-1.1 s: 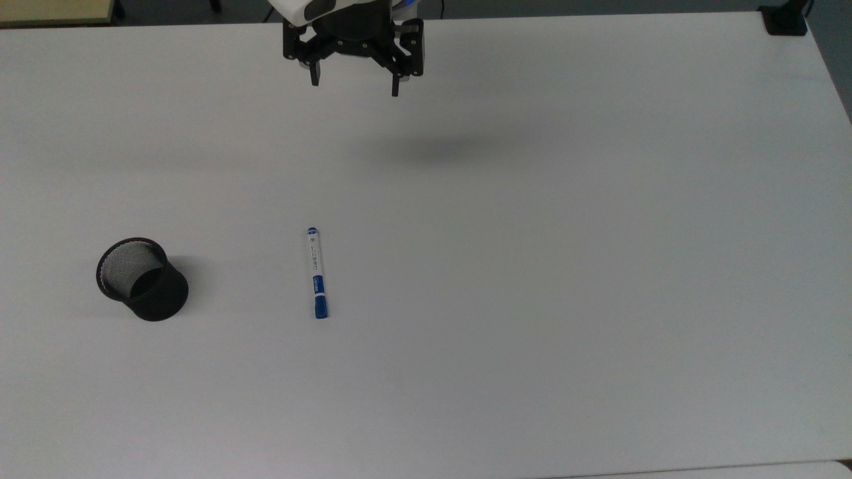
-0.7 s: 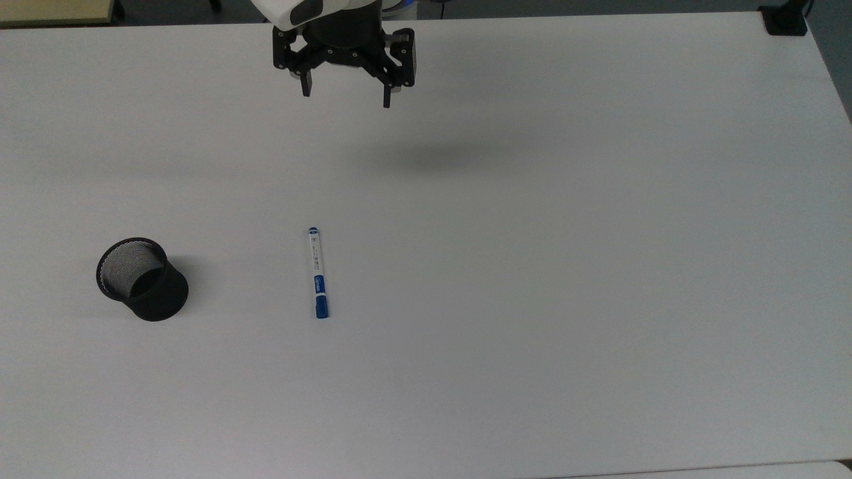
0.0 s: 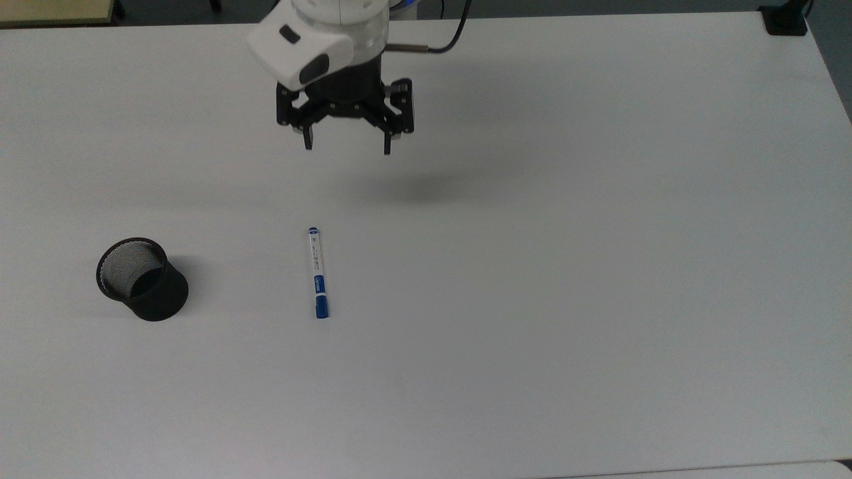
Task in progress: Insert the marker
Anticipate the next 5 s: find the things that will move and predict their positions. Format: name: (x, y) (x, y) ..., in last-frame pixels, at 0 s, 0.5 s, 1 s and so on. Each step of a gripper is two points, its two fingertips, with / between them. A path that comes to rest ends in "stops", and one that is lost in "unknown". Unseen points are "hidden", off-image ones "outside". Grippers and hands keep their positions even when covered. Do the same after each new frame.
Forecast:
blue and white marker: (318, 273) (318, 273) (318, 273) (318, 273) (317, 274) (266, 267) (180, 253) (92, 254) (91, 267) (114, 276) (147, 280)
gripper: (311, 145)/(383, 149) (273, 212)/(338, 216) (277, 258)/(322, 260) (292, 294)/(322, 295) (309, 303)/(326, 304) (286, 312)/(297, 313) (161, 281)/(174, 284) (42, 272)/(54, 277) (59, 286)/(71, 291) (69, 292)/(89, 300) (123, 298)/(191, 316)

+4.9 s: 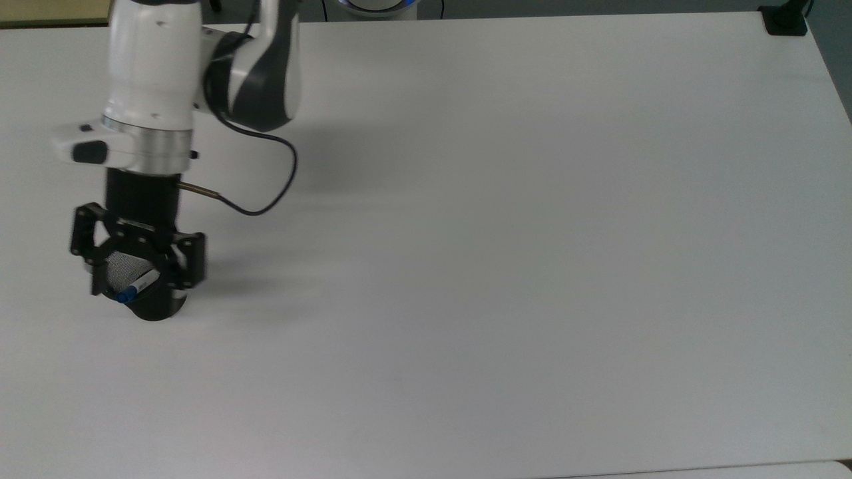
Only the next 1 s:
gripper: (100, 294)/(163, 313) (252, 287)/(324, 295) (312, 162)/(385, 167)

